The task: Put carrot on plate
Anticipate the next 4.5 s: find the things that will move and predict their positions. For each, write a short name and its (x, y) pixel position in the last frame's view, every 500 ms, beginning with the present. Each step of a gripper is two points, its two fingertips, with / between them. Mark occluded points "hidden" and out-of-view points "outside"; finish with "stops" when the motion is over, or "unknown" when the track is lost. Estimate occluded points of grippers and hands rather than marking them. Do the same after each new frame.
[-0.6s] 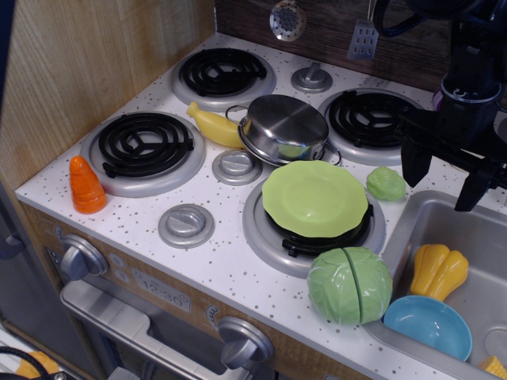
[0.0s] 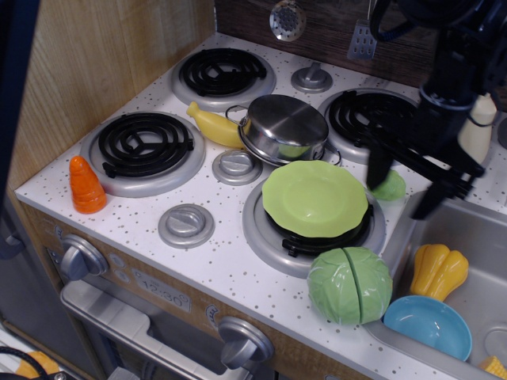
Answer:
orange toy carrot: (86, 186) (86, 186) (86, 186) (86, 186) (88, 186) (90, 185) (93, 185) (165, 162) (284, 126) (348, 152)
black robot gripper: (372, 188)/(418, 218) (276, 172)/(322, 202) (180, 156)/(226, 186) (83, 140)/(129, 170) (66, 148)/(108, 174) (69, 163)/(106, 184) (71, 177)/(103, 193) (144, 162)/(176, 177) (265, 127)/(298, 144) (328, 153)/(360, 170)

